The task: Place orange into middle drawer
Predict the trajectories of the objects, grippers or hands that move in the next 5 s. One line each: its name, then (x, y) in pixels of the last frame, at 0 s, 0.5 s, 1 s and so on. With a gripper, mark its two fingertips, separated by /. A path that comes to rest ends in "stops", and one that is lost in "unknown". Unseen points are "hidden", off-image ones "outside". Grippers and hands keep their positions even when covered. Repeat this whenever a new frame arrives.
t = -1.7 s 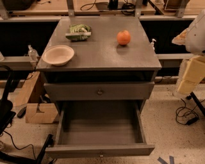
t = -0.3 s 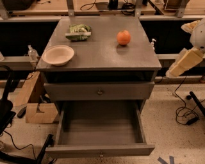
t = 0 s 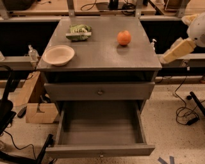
orange: (124, 37) (124, 37) (124, 37) (124, 37) (124, 37) (124, 37) (124, 37) (125, 37) (125, 37) (124, 37) (126, 32)
robot gripper: (162, 61)/(183, 20) (156, 53)/(181, 16) (147, 50)/(170, 17) (132, 48)/(152, 20) (122, 46)/(141, 22) (115, 45)/(134, 23) (115, 44)/(129, 28) (118, 44)/(126, 33) (119, 44)/(125, 34) (118, 44)/(124, 34) (120, 39)/(127, 29)

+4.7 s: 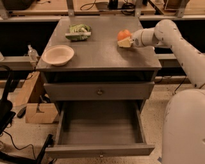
orange: (124, 37) (128, 29) (131, 22) (135, 22) (139, 37) (137, 46) (134, 60) (128, 77) (119, 96) (117, 98) (113, 105)
robot gripper: (118, 44)/(124, 34) (121, 37)/(128, 27) (124, 31)/(132, 19) (128, 33)/(136, 19) (131, 49)/(141, 32) (131, 58)/(140, 41) (128, 72)/(136, 54) (123, 89)/(130, 70) (115, 107)/(121, 88) (113, 109)/(119, 90) (109, 115)/(114, 97)

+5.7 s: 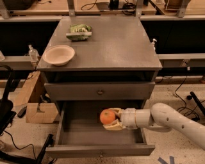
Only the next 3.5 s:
orange: (108, 117) (103, 120) (99, 123) (95, 126) (93, 126) (92, 127) stops
robot gripper: (104, 126)/(108, 110) (100, 129)/(104, 114) (96, 132)/(100, 117) (92, 134)/(96, 119) (90, 134)/(94, 120) (89, 134)/(93, 121) stops

